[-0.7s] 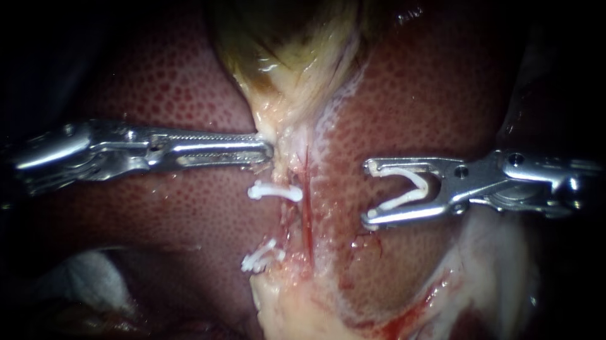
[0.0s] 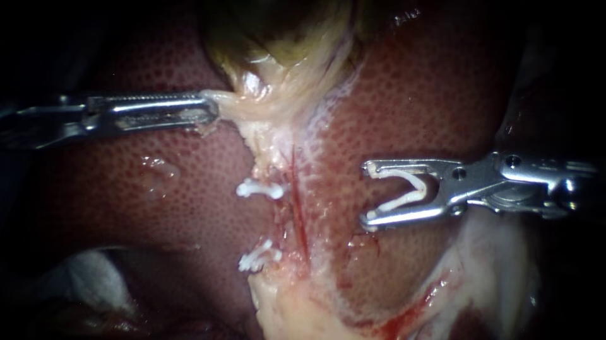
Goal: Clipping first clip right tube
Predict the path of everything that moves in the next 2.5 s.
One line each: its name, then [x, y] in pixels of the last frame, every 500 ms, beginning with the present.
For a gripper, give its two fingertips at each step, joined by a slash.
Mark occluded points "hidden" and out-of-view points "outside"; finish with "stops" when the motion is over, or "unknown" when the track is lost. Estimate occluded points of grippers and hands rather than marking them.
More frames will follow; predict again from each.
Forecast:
white surgical clip: [396, 191] [365, 205] [333, 220] [319, 235] [305, 250] [294, 262]
right gripper: [365, 167]/[363, 223] [338, 183]/[333, 234] [311, 198]/[304, 245] [296, 221]/[292, 255] [281, 243]/[280, 265] [270, 261]/[270, 273]

